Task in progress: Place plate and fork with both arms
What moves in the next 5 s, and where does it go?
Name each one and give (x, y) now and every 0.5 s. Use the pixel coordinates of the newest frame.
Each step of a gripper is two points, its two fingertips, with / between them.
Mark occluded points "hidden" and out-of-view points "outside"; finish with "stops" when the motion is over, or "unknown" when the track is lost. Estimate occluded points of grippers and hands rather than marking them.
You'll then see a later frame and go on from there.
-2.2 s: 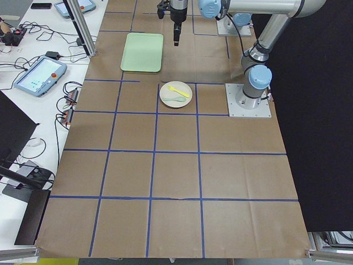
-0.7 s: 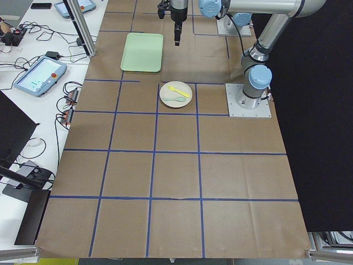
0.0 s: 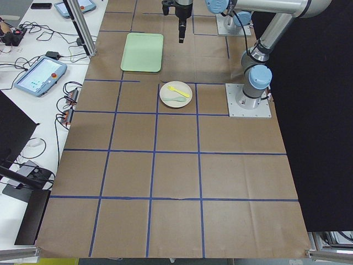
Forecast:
robot's left gripper: (182, 43)/(182, 32) (182, 54)/(184, 43) (179, 76)/(181, 64) (175, 91)/(178, 78) (170, 103)/(175, 90) (171, 109)/(174, 96) (171, 110)/(174, 99) (172, 109)/(174, 102) (173, 107)/(173, 104) (173, 106)/(173, 105) (171, 103)/(171, 103)

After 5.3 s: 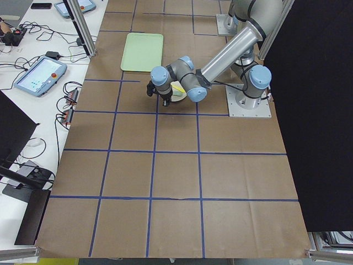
round white plate: (174, 89) (163, 73) (153, 58) (144, 49) stops
yellow plastic fork: (176, 87) hidden hidden hidden hidden hidden hidden (145, 49) stops
pale green spoon: (173, 94) hidden hidden hidden hidden hidden hidden (142, 55) stops
robot's left gripper: (169, 99)/(170, 99) (162, 84)/(162, 83) (147, 67)/(148, 67) (141, 59)/(141, 59) (139, 61)/(139, 60) (139, 61)/(139, 60) (139, 60)/(140, 58) (138, 56)/(141, 47) (149, 40)/(154, 30) (166, 35)/(170, 25) (173, 39)/(177, 29)

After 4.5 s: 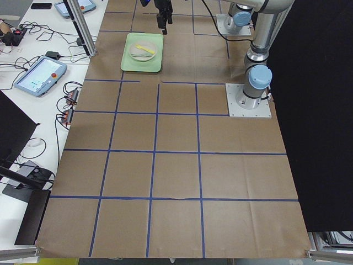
robot's left gripper: (165, 35)/(170, 25) (173, 39)/(177, 29) (176, 41)/(179, 30) (177, 45)/(179, 34) stops
robot's right gripper: outside outside (161, 7)/(162, 0) (149, 23)/(151, 16) (145, 36)/(147, 29) (144, 43)/(146, 36) (144, 45)/(146, 40) (145, 46)/(146, 42) (145, 48)/(147, 44) (145, 50)/(147, 46) (145, 52)/(146, 47)

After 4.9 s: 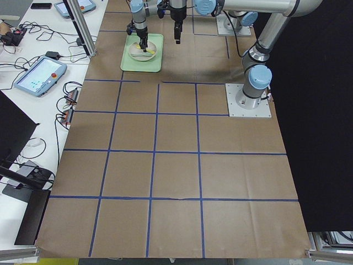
yellow plastic fork: (145, 49) (145, 49) (145, 45) (144, 41) (143, 37) (146, 31) (148, 25) (147, 31) (146, 36) (145, 40) (145, 40)
robot's right gripper: (145, 51)/(146, 47) (145, 52)/(146, 48) (145, 51)/(146, 49) (145, 49)/(145, 48) (145, 41)/(145, 40) (148, 32)/(148, 31) (149, 29)/(149, 28) (147, 36)/(147, 36) (146, 40)/(146, 39) (145, 40)/(146, 38) (144, 38)/(146, 33)

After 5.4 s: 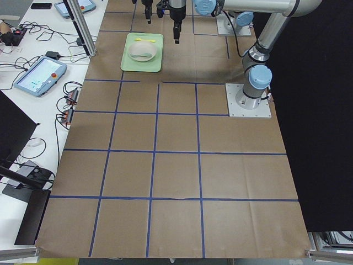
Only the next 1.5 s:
robot's right gripper: (149, 24)/(150, 16) (162, 5)/outside outside outside

